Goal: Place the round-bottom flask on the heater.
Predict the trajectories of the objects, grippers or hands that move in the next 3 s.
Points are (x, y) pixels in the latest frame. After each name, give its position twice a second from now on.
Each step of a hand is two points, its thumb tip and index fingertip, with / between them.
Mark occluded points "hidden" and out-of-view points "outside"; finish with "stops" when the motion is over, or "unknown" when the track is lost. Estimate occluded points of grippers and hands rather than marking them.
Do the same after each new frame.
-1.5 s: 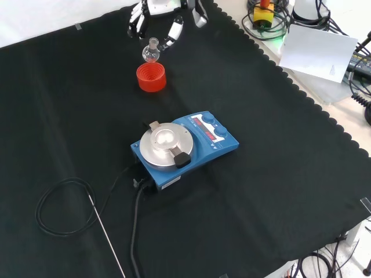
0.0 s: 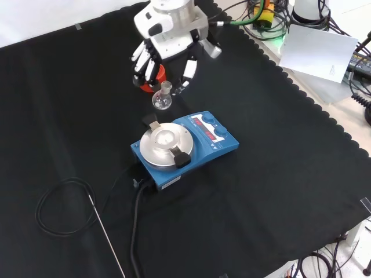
round-bottom glass flask: (162, 98) (160, 110) (157, 115) (164, 123) (166, 130) stops
five-fingered robot hand: (173, 94)/(155, 89) (170, 105)/(149, 102) (167, 110)/(145, 108) (175, 118)/(153, 116) (176, 124)/(154, 123) (176, 125)/(154, 125) (175, 125)/(155, 126)

